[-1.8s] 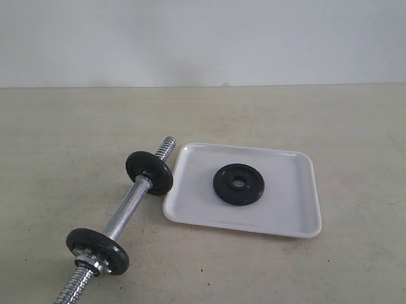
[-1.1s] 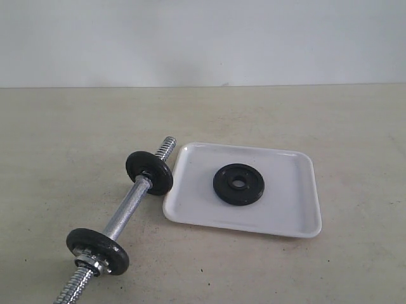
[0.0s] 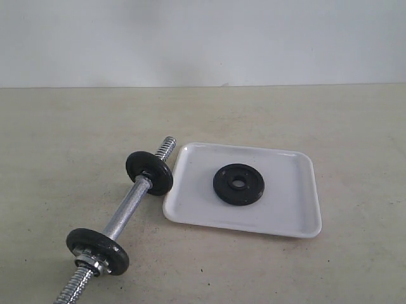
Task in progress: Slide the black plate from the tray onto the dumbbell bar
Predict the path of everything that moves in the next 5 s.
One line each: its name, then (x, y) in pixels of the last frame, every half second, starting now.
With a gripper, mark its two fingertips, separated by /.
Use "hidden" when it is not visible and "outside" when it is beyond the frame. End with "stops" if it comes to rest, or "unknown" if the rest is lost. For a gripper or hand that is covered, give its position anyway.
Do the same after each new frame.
robot's left gripper: outside outside outside outside/(20, 116) (29, 163)/(80, 161) (83, 162)/(125, 165) (103, 174)/(135, 177) (127, 183)/(160, 191) (120, 204)/(153, 212) (135, 199)/(167, 204) (146, 203)/(176, 207)
robot's right gripper: outside outside outside outside outside outside outside outside (405, 65)/outside (405, 66)/outside (403, 69)/(405, 69)

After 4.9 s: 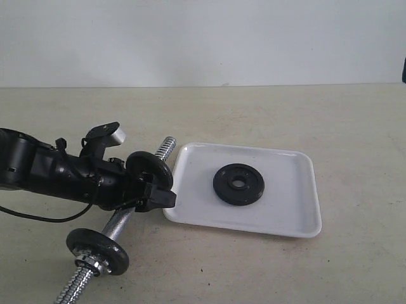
chrome dumbbell with black plates: (119, 219) (119, 219) (119, 219) (119, 219) (115, 219) (99, 219) (96, 217) (91, 218) (90, 216) (93, 214) (93, 214)
robot's left gripper: (144, 202)/(174, 206) (150, 204)/(177, 207) (152, 206)/(174, 208) (152, 206)/(174, 206) (153, 204)/(174, 206) (134, 196)/(144, 201) (133, 197)/(142, 204) (127, 201)/(135, 210) (124, 196)/(135, 206) (124, 193)/(135, 203) (121, 202)/(139, 217)
robot's right gripper: (403, 69)/outside (403, 69)/(405, 69) (402, 79)/(405, 79) (401, 82)/(405, 81) (399, 87)/(402, 86) stops

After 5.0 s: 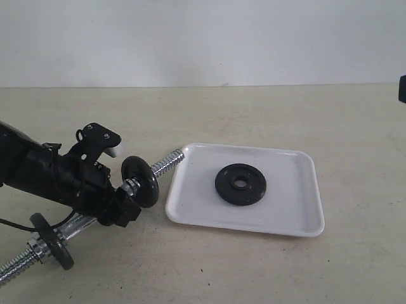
chrome dumbbell with black plates: (93, 214) (92, 213) (91, 211) (93, 203) (94, 194) (95, 196) (95, 197) (95, 198) (95, 198) (94, 196) (93, 193)
robot's left gripper: (121, 202)/(139, 217) (124, 203)/(137, 214) (124, 206)/(132, 214) (124, 207)/(132, 216) (124, 174)/(131, 184) (126, 178)/(133, 188) (127, 178)/(133, 189) (127, 178)/(133, 189) (126, 178)/(133, 189) (124, 174)/(131, 184) (121, 171)/(129, 182)
robot's right gripper: (399, 88)/(402, 87) (399, 88)/(402, 87) (400, 89)/(403, 88) (403, 85)/(405, 85) (404, 84)/outside (359, 109)/(361, 108) (280, 112)/(322, 114) (265, 48)/(309, 62) (256, 49)/(294, 66) (255, 114)/(316, 97) (219, 113)/(277, 118)

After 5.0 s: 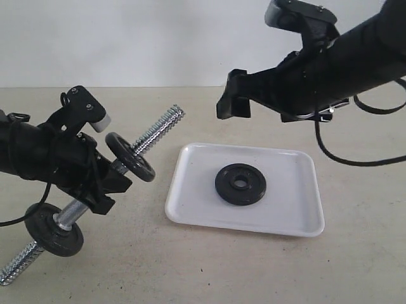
robot's right gripper: (219, 113)/(277, 118) (223, 153)/(279, 162) (207, 157)/(261, 163) (212, 174)/(267, 174) (217, 179)/(271, 179) (217, 183)/(270, 184) (209, 193)/(264, 192) stops

